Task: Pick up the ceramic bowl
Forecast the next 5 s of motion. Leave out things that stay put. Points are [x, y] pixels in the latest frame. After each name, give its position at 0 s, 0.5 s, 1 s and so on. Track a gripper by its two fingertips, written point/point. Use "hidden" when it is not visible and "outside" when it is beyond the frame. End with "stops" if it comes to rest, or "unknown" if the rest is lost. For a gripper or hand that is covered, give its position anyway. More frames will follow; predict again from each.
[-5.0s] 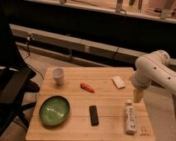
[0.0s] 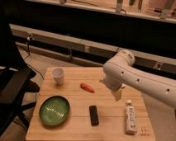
robot's right gripper: [117, 99]/[101, 83] [112, 98]/[96, 84] [109, 98]/[92, 86] [105, 97]/[87, 87] [101, 96]/[82, 89] [97, 97]/[77, 91] [93, 98]/[73, 94] [91, 99]/[71, 97] [89, 100]/[69, 99] [86, 101]/[66, 101] [84, 102]/[65, 103]

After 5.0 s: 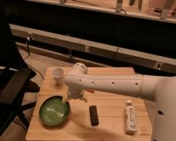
robot's right gripper: [84, 102]/[65, 103] [83, 103]/[63, 105] [82, 104]/[63, 106] [81, 105]/[62, 107] [80, 105]/[62, 107] stops

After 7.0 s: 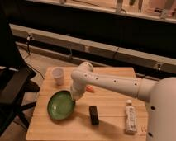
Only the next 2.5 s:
green ceramic bowl: [61, 105] [64, 103] [64, 101] [64, 98] [65, 97] [65, 95]
robot's right gripper: [77, 99]/[76, 99] [77, 96]/[76, 96] [78, 93]/[77, 94] [78, 92]/[77, 92] [79, 90]/[77, 90] [79, 89]/[78, 89]

